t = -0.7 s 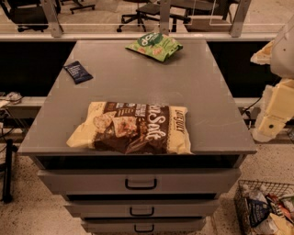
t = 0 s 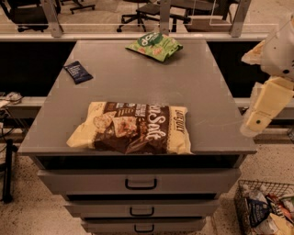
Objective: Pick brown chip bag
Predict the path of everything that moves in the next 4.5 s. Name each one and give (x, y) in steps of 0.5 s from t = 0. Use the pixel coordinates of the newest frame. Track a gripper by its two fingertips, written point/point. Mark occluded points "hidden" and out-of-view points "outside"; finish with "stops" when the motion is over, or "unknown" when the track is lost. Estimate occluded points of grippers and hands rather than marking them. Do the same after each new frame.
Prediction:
brown chip bag: (133, 128) (133, 128) (133, 128) (132, 129) (130, 130) (121, 137) (124, 137) (134, 122) (147, 86) (156, 61)
robot gripper: (247, 134)/(245, 119) (207, 137)/(205, 121) (167, 141)/(165, 123) (144, 152)/(145, 130) (127, 159)/(130, 133) (121, 151)/(123, 139) (127, 138)/(128, 132) (137, 116)/(138, 112) (152, 79)/(153, 76) (162, 55)/(162, 51)

